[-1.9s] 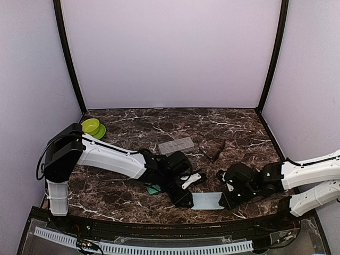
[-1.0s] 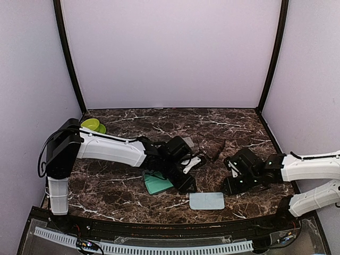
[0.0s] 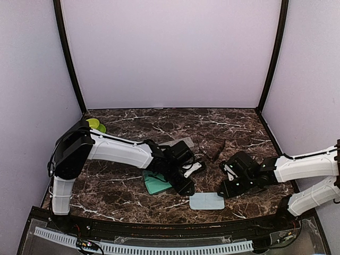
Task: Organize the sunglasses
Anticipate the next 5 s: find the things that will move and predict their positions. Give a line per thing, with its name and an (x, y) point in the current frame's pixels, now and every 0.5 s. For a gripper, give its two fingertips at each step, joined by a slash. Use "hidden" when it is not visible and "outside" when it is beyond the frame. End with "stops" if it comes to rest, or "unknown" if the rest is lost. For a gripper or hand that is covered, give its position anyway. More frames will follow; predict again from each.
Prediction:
light blue cleaning cloth: (207, 201) (207, 201) (207, 201) (207, 201) (205, 197) (199, 189) (189, 184) (176, 182) (169, 182) stops
robot's left gripper: (189, 190)/(193, 195) (190, 192)/(193, 195) (191, 194)/(193, 195) (192, 195)/(193, 195) (192, 193)/(193, 193) (189, 185)/(189, 185) (176, 183)/(177, 184) (164, 182)/(164, 182) (154, 179)/(155, 180) (153, 180)/(153, 180) (153, 182)/(153, 183)
robot's right gripper: (218, 193)/(224, 192) (219, 193)/(223, 192) (219, 193)/(222, 192) (221, 192)/(221, 192) (221, 189)/(221, 189) (212, 178)/(212, 178) (199, 172)/(199, 172) (184, 170)/(184, 170) (178, 170)/(179, 170) stops

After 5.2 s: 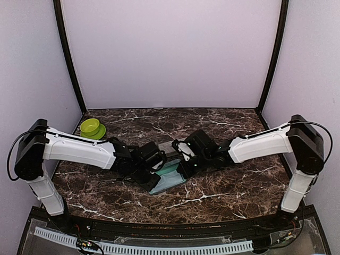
robot's left gripper: (153, 183)/(153, 183) (151, 181)/(155, 184) (150, 180)/(157, 184) (146, 181)/(154, 186) (138, 185)/(149, 191) (144, 190)/(155, 196) (144, 188)/(156, 195) (140, 183)/(153, 191) (137, 182)/(150, 190) (138, 176)/(150, 185) (138, 175)/(151, 183)
robot's right gripper: (177, 171)/(178, 171) (175, 170)/(178, 169) (176, 171)/(180, 168) (181, 173)/(187, 170) (179, 177)/(190, 172) (175, 181)/(187, 176) (174, 181)/(186, 177) (174, 182)/(186, 178) (186, 177)/(199, 173) (203, 144)/(215, 141) (208, 132)/(219, 129)

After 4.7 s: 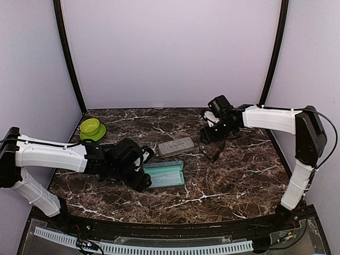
brown sunglasses: (213, 148) (213, 148) (213, 148) (213, 148) (213, 148) (213, 146) (216, 138) (209, 140) (204, 145) stops
robot's left gripper: (138, 175)/(151, 184) (139, 175)/(151, 183) (139, 175)/(151, 183) (140, 174)/(153, 182) (142, 173)/(154, 181) (142, 172)/(154, 181) (152, 158)/(165, 167) (180, 142)/(192, 150) (189, 144)/(200, 150) (195, 151)/(205, 157) (192, 149)/(205, 160)
robot's right gripper: (202, 140)/(213, 137) (211, 134)/(222, 130) (214, 139)/(221, 136) (216, 140)/(220, 138) (220, 142)/(221, 140) (222, 145)/(223, 144) (226, 133)/(227, 133) (219, 131)/(219, 130) (213, 137)/(214, 136) (212, 138)/(213, 138) (212, 140)/(213, 140)

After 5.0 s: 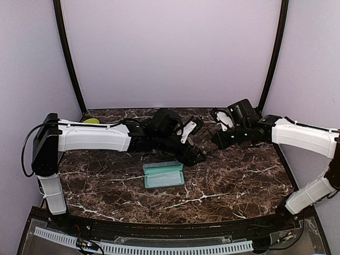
brown sunglasses: (203, 147) (202, 148) (203, 151) (205, 157) (205, 153) stops
robot's left gripper: (193, 150)/(205, 160) (196, 152)/(208, 167) (197, 156)/(207, 172) (190, 151)/(203, 163) (190, 159)/(199, 155) (193, 166)/(201, 161) (195, 168)/(201, 163) stops
robot's right gripper: (212, 140)/(213, 140) (210, 143)/(211, 142) (211, 146)/(211, 145) (215, 149)/(216, 149) (216, 141)/(216, 141) (215, 140)/(215, 139) (214, 140)/(215, 139) (214, 140)/(215, 139) (213, 141)/(216, 139) (213, 143)/(220, 139) (214, 144)/(223, 139)

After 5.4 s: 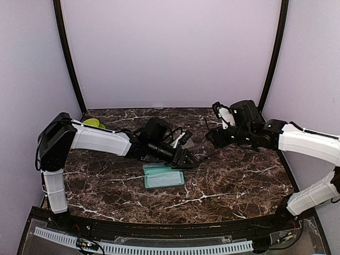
brown sunglasses: (205, 151) (204, 151) (204, 151) (204, 151) (204, 152) (205, 153) (206, 154) (205, 156) (204, 158) (202, 161) (198, 164)
robot's left gripper: (193, 168)/(198, 166) (192, 166)/(198, 166) (191, 167)/(197, 166) (191, 167)/(197, 166) (191, 167)/(197, 167) (192, 168)/(198, 168) (193, 169)/(198, 169) (192, 170)/(198, 170) (192, 170)/(198, 170) (192, 171)/(197, 171) (184, 172)/(187, 175)
robot's right gripper: (206, 136)/(216, 132) (206, 142)/(216, 139) (209, 147)/(219, 143) (210, 148)/(220, 145) (211, 142)/(220, 139) (217, 132)/(227, 131) (212, 133)/(221, 132) (205, 140)/(214, 137) (205, 146)/(214, 143) (207, 147)/(216, 143) (206, 150)/(218, 144)

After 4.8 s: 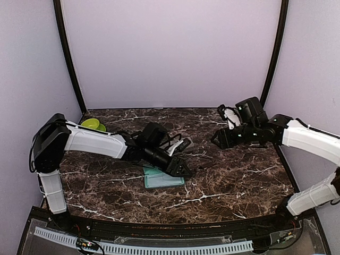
brown sunglasses: (200, 164) (196, 165) (194, 168) (194, 168) (194, 168) (194, 168) (193, 168) (191, 168) (190, 169) stops
robot's left gripper: (186, 174)/(191, 176) (181, 171)/(183, 176) (183, 173)/(184, 177) (183, 174)/(183, 178) (183, 174)/(183, 178) (183, 174)/(183, 178) (182, 173)/(182, 177) (176, 174)/(176, 180) (172, 145)/(174, 154) (187, 150)/(192, 162) (189, 163)/(194, 175)
robot's right gripper: (211, 141)/(222, 137) (202, 160)/(210, 152) (201, 171)/(204, 162) (201, 172)/(203, 165) (202, 172)/(202, 166) (202, 171)/(203, 166) (202, 170)/(203, 165) stops

